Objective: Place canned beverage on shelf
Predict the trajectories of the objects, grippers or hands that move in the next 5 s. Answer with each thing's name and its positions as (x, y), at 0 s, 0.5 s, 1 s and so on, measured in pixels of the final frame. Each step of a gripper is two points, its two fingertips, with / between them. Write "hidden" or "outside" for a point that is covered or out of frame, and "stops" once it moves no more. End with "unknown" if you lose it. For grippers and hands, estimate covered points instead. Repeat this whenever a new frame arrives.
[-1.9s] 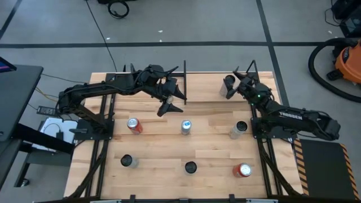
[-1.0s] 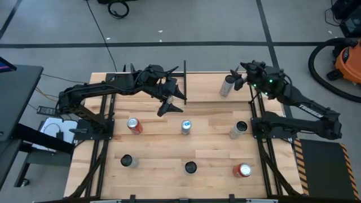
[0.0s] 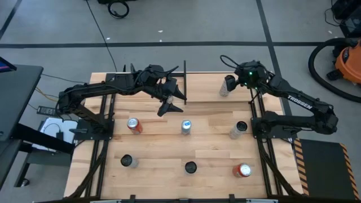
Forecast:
clear bottle with black cap: (227, 86) (227, 86) (228, 85) (228, 85) (227, 82) (222, 79) (218, 78) stops
robot's right gripper: (225, 78)/(234, 73) (223, 81)/(233, 76) (225, 83)/(234, 77) (227, 83)/(233, 78) (228, 81)/(232, 75) (221, 75)/(225, 68) (215, 77)/(217, 69) (216, 75)/(218, 67) (217, 75)/(218, 67) stops

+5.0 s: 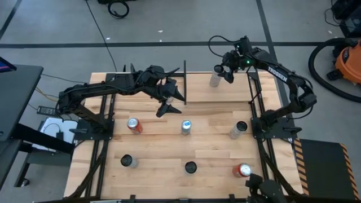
robot's right gripper: (217, 75)/(220, 66) (219, 74)/(223, 65) (211, 74)/(216, 70) (206, 77)/(210, 74) (202, 78)/(206, 77) (205, 77)/(207, 77) (209, 78)/(209, 78) (211, 78)/(211, 78) (217, 80)/(217, 80) (211, 80)/(211, 80) (210, 73)/(210, 73)

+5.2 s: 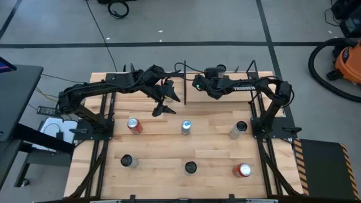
clear bottle with black cap: (219, 76) (222, 76) (226, 75) (232, 75) (236, 74) stops
robot's left gripper: (180, 102)/(176, 113) (180, 102)/(176, 113) (180, 102)/(176, 113) (180, 102)/(176, 114) (180, 102)/(176, 114) (179, 102)/(176, 114) (180, 102)/(176, 114) (180, 102)/(176, 113) (180, 106)/(176, 117) (181, 107)/(179, 118) (186, 111)/(184, 122)
robot's right gripper: (211, 73)/(211, 73) (216, 75)/(216, 75) (220, 74)/(220, 74) (227, 75)/(227, 75) (231, 74)/(231, 74) (233, 74)/(233, 74) (226, 72)/(226, 72) (226, 67)/(226, 67) (226, 72)/(227, 72) (230, 81)/(230, 81) (234, 83)/(234, 83)

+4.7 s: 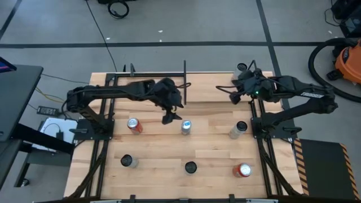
slim silver and blue can: (186, 127) (186, 127) (186, 127) (187, 127) (188, 126) (189, 125) (198, 106) (198, 78) (199, 81) (196, 85) (195, 87)
robot's left gripper: (183, 108)/(182, 119) (186, 114)/(184, 126) (187, 118)/(186, 129) (188, 120)/(187, 131) (189, 120)/(188, 129) (192, 119)/(191, 127) (202, 97)/(201, 107) (198, 71)/(198, 81) (200, 75)/(201, 84) (196, 80)/(197, 87) (195, 81)/(196, 89)

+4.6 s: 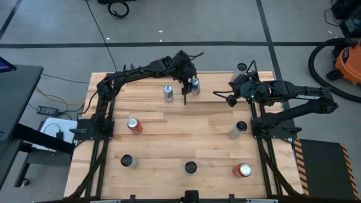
robot's left gripper: (196, 80)/(197, 88) (195, 81)/(196, 89) (195, 80)/(196, 89) (197, 78)/(198, 87) (197, 75)/(198, 86) (191, 74)/(191, 85) (186, 73)/(187, 84) (179, 73)/(179, 84) (175, 72)/(175, 84) stops
robot's right gripper: (229, 84)/(229, 83) (229, 84)/(229, 84) (229, 84)/(229, 84) (229, 84)/(229, 84) (225, 86)/(226, 85) (217, 96)/(221, 90) (208, 101)/(211, 92) (198, 87)/(201, 79) (196, 82)/(200, 73) (195, 85)/(199, 73) (192, 85)/(196, 73)

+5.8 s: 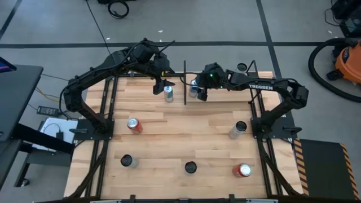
slim silver and blue can: (194, 88) (197, 86) (205, 83) (213, 81) (222, 79) stops
robot's right gripper: (193, 88)/(195, 79) (196, 84)/(199, 76) (212, 73)/(217, 66) (222, 72)/(228, 67) (221, 75)/(227, 69) (219, 75)/(224, 69) (219, 74)/(225, 68) (220, 73)/(228, 67) (220, 73)/(228, 67) (220, 72)/(227, 65) (221, 68)/(229, 61)

